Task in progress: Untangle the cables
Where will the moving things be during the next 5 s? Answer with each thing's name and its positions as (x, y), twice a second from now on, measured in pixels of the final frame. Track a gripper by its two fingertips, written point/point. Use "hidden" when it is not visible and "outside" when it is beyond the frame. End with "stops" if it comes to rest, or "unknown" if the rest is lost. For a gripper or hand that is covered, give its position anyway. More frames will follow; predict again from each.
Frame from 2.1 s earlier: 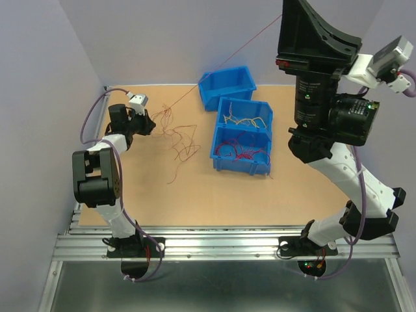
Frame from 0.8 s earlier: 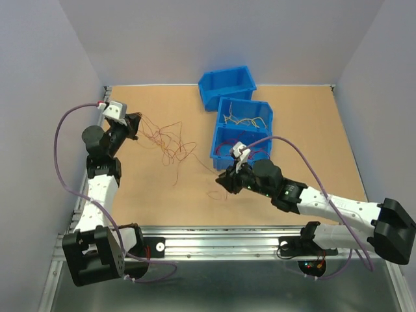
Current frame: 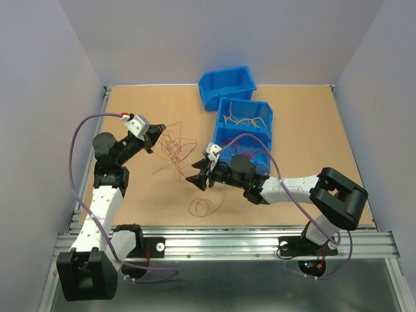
orange cable: (185, 165) (185, 165) (185, 165) (185, 165) (185, 166) (184, 170) (179, 170) stops
yellow cable: (172, 148) (171, 148) (170, 148) (170, 148) (169, 148) (156, 145) (147, 141) (151, 141) (152, 144) stops
dark red cable: (177, 145) (177, 145) (177, 145) (177, 145) (177, 145) (175, 146) (169, 147) stops
robot's left gripper: (165, 126)/(165, 126) (162, 125)/(162, 125) (159, 124)/(159, 124) (160, 124)/(160, 124) (159, 125)/(159, 125) (145, 127)/(145, 127) (124, 116)/(124, 116) (132, 114)/(132, 114) (133, 115)/(133, 115) (131, 115)/(131, 115) (129, 114)/(129, 114)
robot's right gripper: (185, 179)/(190, 167) (177, 178)/(182, 166) (181, 182)/(186, 168) (181, 178)/(184, 169) (184, 171)/(184, 171) (218, 167)/(218, 167) (257, 169)/(257, 169) (194, 178)/(205, 165) (170, 165)/(181, 155) (171, 165)/(180, 160) (177, 172)/(177, 172)

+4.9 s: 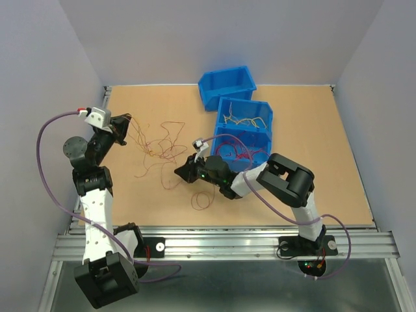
orange cable: (177, 166) (185, 173) (191, 178) (191, 176) (220, 180) (227, 193) (220, 195) (216, 194) stops
yellow cable: (152, 144) (158, 144) (164, 144) (168, 147) (218, 163) (220, 179) (211, 184) (207, 186) (206, 186) (209, 185) (208, 183)
dark red cable: (166, 146) (168, 147) (170, 147) (171, 147) (174, 152) (186, 158) (188, 159) stops
robot's left gripper: (130, 114)/(130, 114) (127, 116)/(127, 116) (118, 115)/(134, 116) (122, 109)/(143, 114) (115, 116)/(135, 116) (168, 123)/(179, 139) (197, 145)/(201, 163) (206, 155)/(208, 167) (202, 159)/(204, 172) (207, 168)/(208, 182) (211, 173)/(211, 173)
robot's right gripper: (174, 170)/(175, 170) (187, 185)/(187, 185) (207, 186)/(207, 186) (205, 171)/(205, 171) (246, 161)/(246, 161) (225, 171)/(225, 171) (213, 168)/(213, 168) (212, 167)/(212, 167) (213, 165)/(213, 165) stops

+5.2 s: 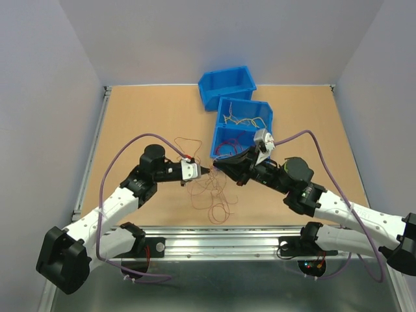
orange cable: (217, 194) (235, 185) (245, 186) (250, 192) (245, 198) (240, 203) (239, 207) (239, 208) (239, 207) (233, 213) (228, 215)
yellow cable: (208, 183) (212, 155) (192, 147) (158, 152) (155, 147) (161, 141) (165, 141) stops
robot's left gripper: (210, 171)/(210, 171) (186, 139)/(186, 139) (142, 124)/(142, 124) (80, 111)/(80, 111) (111, 111)/(111, 111) (143, 120)/(143, 120) (150, 122)/(150, 122) stops
robot's right gripper: (213, 161)/(213, 161) (270, 163)/(270, 163) (296, 154)/(296, 154) (302, 152)/(302, 152) (260, 153)/(260, 153) (221, 200)/(222, 198) (239, 180)/(261, 176) (258, 171)/(281, 174) (258, 181)/(258, 181) (221, 208)/(221, 208) (207, 207)/(224, 194)

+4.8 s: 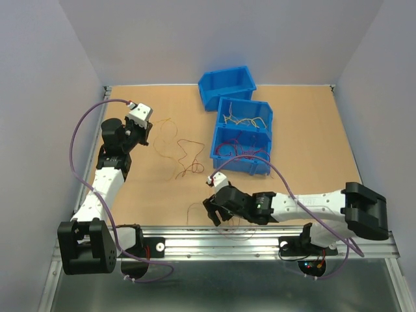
orange cable: (229, 216) (226, 212) (227, 211) (227, 211) (223, 210) (217, 215) (216, 216) (211, 207) (193, 94) (228, 38) (221, 69)
robot's right gripper: (209, 214)/(222, 203) (217, 200)/(237, 189) (229, 188)/(250, 182) (224, 192)/(242, 188) (234, 189)/(234, 189) (202, 209)/(220, 196) (203, 209)/(213, 202) (210, 191)/(210, 191) (194, 80)/(194, 80) (225, 13)/(225, 13) (229, 42)/(229, 42)

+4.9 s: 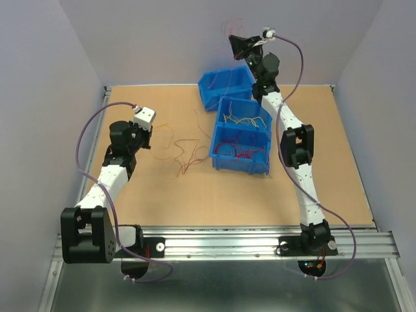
orange cable: (223, 64) (215, 88) (214, 98) (214, 99) (215, 98) (216, 97) (216, 97) (220, 93) (223, 87) stops
dark red cable: (188, 157) (188, 157) (188, 157) (188, 157) (188, 157) (188, 157) (188, 157) (188, 154) (190, 146) stops
robot's right gripper: (229, 35)/(229, 35) (228, 64)/(228, 64) (224, 82)/(230, 82) (224, 76)/(240, 75) (204, 115)/(216, 103) (201, 128)/(208, 117) (203, 115)/(203, 115) (206, 82)/(206, 82) (230, 48)/(230, 48) (226, 76)/(227, 76) (222, 79)/(235, 75)

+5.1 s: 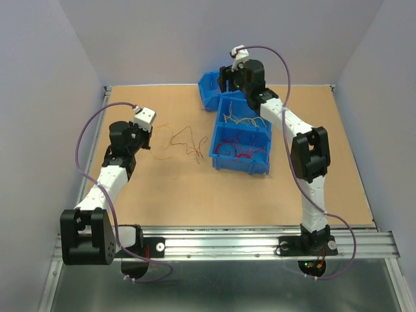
orange cable: (222, 89) (223, 88) (223, 88) (223, 88) (222, 85) (222, 85) (213, 94) (212, 92) (221, 86) (225, 85) (224, 87)
yellow cable: (162, 142) (162, 142) (162, 142) (162, 142) (162, 142) (162, 142) (162, 142) (163, 142) (163, 142) (166, 138) (172, 130)
robot's left gripper: (151, 130)/(151, 130) (151, 130)/(151, 130) (151, 131)/(151, 131) (151, 131)/(151, 131) (151, 131)/(151, 131) (151, 131)/(151, 131) (151, 132)/(151, 132) (151, 132)/(151, 132) (152, 132)/(152, 132) (153, 131)/(153, 131) (156, 115)/(156, 115)
robot's right gripper: (217, 81)/(230, 75) (198, 112)/(207, 101) (206, 111)/(210, 104) (207, 106)/(207, 106) (207, 87)/(207, 87) (214, 86)/(214, 86) (196, 106)/(196, 106) (199, 94)/(199, 94) (231, 69)/(231, 69) (224, 82)/(234, 79) (204, 105)/(214, 90)

